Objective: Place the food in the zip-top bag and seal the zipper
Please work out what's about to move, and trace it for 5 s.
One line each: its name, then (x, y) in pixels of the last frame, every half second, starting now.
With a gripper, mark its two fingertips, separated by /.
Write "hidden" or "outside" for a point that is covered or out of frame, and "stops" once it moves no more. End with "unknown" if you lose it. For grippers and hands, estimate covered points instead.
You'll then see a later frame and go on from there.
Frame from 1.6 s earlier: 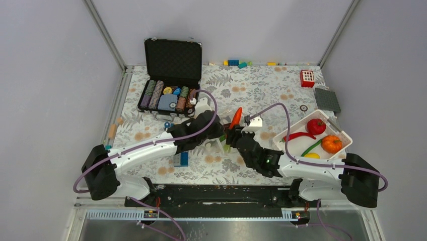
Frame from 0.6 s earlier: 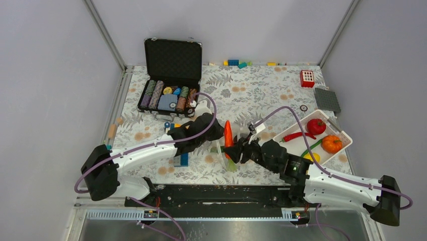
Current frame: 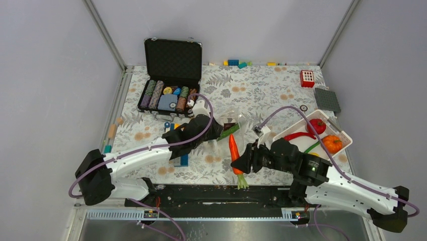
orange toy carrot: (236, 159) (237, 146) (238, 135) (239, 131) (235, 131) (232, 126) stops
yellow lemon: (311, 160) (308, 164) (307, 166) (306, 166) (305, 166) (304, 166) (304, 166) (305, 166) (306, 164) stops
clear zip-top bag: (228, 130) (230, 131) (232, 129) (233, 123) (231, 131) (233, 128) stops
left gripper: (222, 131)/(221, 133) (226, 132)/(225, 134) (230, 133)/(229, 135) (233, 134)/(232, 136) (228, 133)/(227, 135) (226, 128)/(225, 130) stops
right gripper: (232, 165)/(238, 160) (234, 146)/(241, 141) (235, 133)/(242, 127) (236, 128)/(242, 125) (233, 125)/(246, 128) (264, 129)/(276, 135) (288, 140)/(298, 141) (291, 137)/(300, 141) (292, 131)/(298, 140) (292, 134)/(298, 142) (292, 137)/(299, 144)

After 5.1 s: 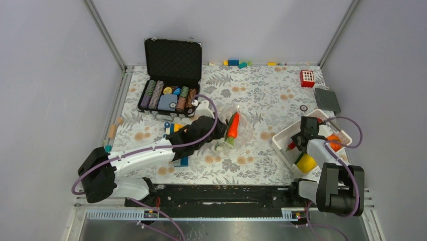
orange toy carrot: (233, 127) (233, 127) (233, 129) (233, 131) (235, 132) (236, 133) (233, 137) (230, 135) stops
red chili pepper: (301, 140) (306, 136) (273, 128) (242, 138) (240, 134) (239, 132) (238, 134) (236, 130) stops
left gripper: (227, 128)/(225, 130) (226, 128)/(225, 130) (226, 129)/(225, 131) (227, 130)/(225, 132) (231, 132)/(230, 134) (234, 134)/(233, 136) (231, 132)/(230, 134) (228, 128)/(226, 130) stops
right gripper: (293, 138)/(299, 144) (300, 138)/(304, 143) (269, 131)/(274, 135) (239, 138)/(244, 138) (237, 131)/(242, 134) (235, 126)/(241, 130) (231, 125)/(244, 134) (255, 125)/(267, 133) (288, 121)/(300, 131) (305, 120)/(320, 130) (304, 119)/(321, 131)

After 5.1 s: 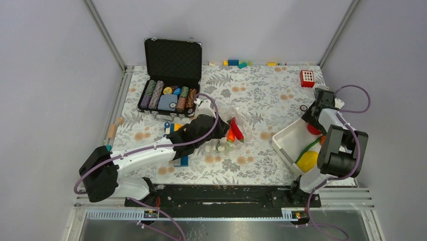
red tomato: (316, 127) (316, 127) (298, 116) (252, 124) (238, 125) (237, 127) (236, 130) (235, 128) (234, 128) (230, 124) (225, 121)
left gripper: (230, 127)/(228, 128) (231, 127)/(230, 129) (231, 127)/(230, 129) (230, 127)/(229, 128) (230, 128)/(229, 130) (229, 129)/(228, 131) (228, 131)/(226, 133) (227, 130)/(226, 132) (227, 130)/(225, 132) (222, 131)/(221, 133) (217, 130)/(216, 132)
right gripper: (304, 119)/(322, 131) (306, 119)/(322, 130) (293, 113)/(305, 124) (249, 124)/(260, 132) (235, 124)/(247, 129) (232, 124)/(245, 128) (230, 125)/(244, 129) (242, 133)/(255, 136) (247, 138)/(254, 141) (247, 132)/(249, 135) (249, 122)/(252, 126)

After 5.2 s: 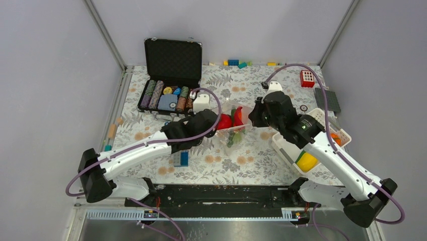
orange toy carrot: (239, 122) (240, 127) (241, 129) (242, 131) (243, 134) (243, 136) (241, 137) stops
red chili pepper: (237, 119) (236, 124) (236, 127) (237, 129) (238, 132) (237, 134) stops
red tomato: (223, 123) (224, 135) (226, 138) (227, 138) (226, 139) stops
small orange pumpkin: (331, 141) (331, 141) (331, 141) (330, 141) (330, 141) (330, 141) (331, 141) (325, 137) (319, 133) stops
green chili pepper: (308, 148) (308, 148) (308, 148) (308, 148) (308, 148) (308, 148) (308, 147) (303, 144) (298, 142) stops
clear zip-top bag: (233, 125) (232, 129) (235, 129) (236, 131) (236, 133) (235, 134) (233, 134) stops
right gripper: (250, 118)/(252, 123) (244, 121)/(252, 124) (278, 117)/(291, 125) (298, 121)/(311, 128) (309, 124)/(322, 130) (310, 127)/(324, 133) (311, 131)/(323, 135) (308, 128)/(323, 133) (306, 125)/(322, 132) (306, 128)/(324, 136) (307, 127)/(325, 136)

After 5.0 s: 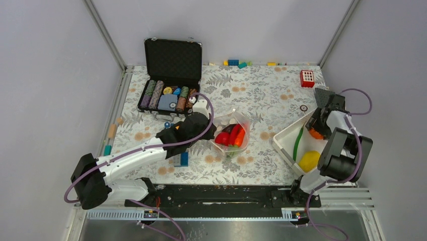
small orange pumpkin: (319, 131) (309, 113) (241, 124) (233, 127) (225, 144) stops
green chili pepper: (298, 142) (298, 142) (298, 142) (298, 142) (298, 142) (298, 142) (297, 142) (296, 141) (293, 137) (292, 131) (299, 127)
yellow lemon: (309, 161) (309, 161) (308, 161) (308, 161) (308, 161) (309, 161) (309, 161) (309, 161) (308, 161) (311, 155) (312, 150)
white plastic basket: (312, 142) (312, 142) (312, 142) (312, 142) (312, 142) (312, 142) (312, 142) (312, 142) (311, 142) (311, 137) (309, 134)
right gripper: (308, 127)/(326, 136) (301, 117)/(316, 127) (240, 132)/(251, 138) (234, 119)/(237, 138) (241, 129)/(251, 138) (282, 130)/(295, 137) (290, 136)/(303, 145) (288, 139)/(298, 145) (291, 138)/(294, 140) (290, 131)/(294, 133) (297, 123)/(301, 125)

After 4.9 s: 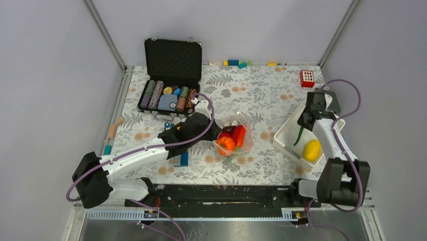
orange toy carrot: (240, 138) (240, 138) (240, 138) (238, 138) (237, 138) (237, 138) (235, 139) (232, 140) (230, 142) (226, 146) (226, 147)
red chili pepper: (236, 135) (236, 135) (235, 135) (234, 135) (233, 135) (232, 135) (231, 136) (229, 137) (226, 140) (222, 143) (222, 144)
red tomato: (225, 139) (225, 139) (224, 138) (224, 138) (224, 138) (223, 138) (223, 139) (222, 141) (220, 141) (218, 142) (216, 146)
small orange pumpkin: (226, 146) (226, 146) (225, 146) (225, 146) (224, 146) (224, 146) (223, 147) (221, 150) (220, 150) (216, 156) (212, 155)
green chili pepper: (302, 128) (275, 119) (249, 110) (228, 121) (225, 126) (225, 131) (226, 134) (226, 137) (233, 140) (231, 135) (225, 135)
clear zip-top bag: (234, 135) (233, 135) (233, 136) (232, 136) (232, 136) (232, 136) (229, 138) (226, 141) (224, 143) (222, 146) (218, 146)
left gripper: (219, 134)/(218, 136) (219, 134)/(217, 136) (218, 134)/(217, 136) (218, 134)/(217, 136) (218, 134)/(216, 136) (218, 134)/(216, 136) (218, 134)/(217, 136) (219, 134)/(217, 136) (219, 134)/(218, 136) (219, 138)/(214, 146) (223, 121)/(220, 144)
right gripper: (300, 123)/(304, 126) (273, 120)/(277, 123) (247, 117)/(251, 119) (229, 128)/(233, 131) (229, 133)/(236, 139) (229, 126)/(238, 139) (225, 119)/(232, 131) (219, 120)/(224, 125) (233, 125)/(236, 131) (234, 119)/(236, 125) (225, 120)/(229, 125)

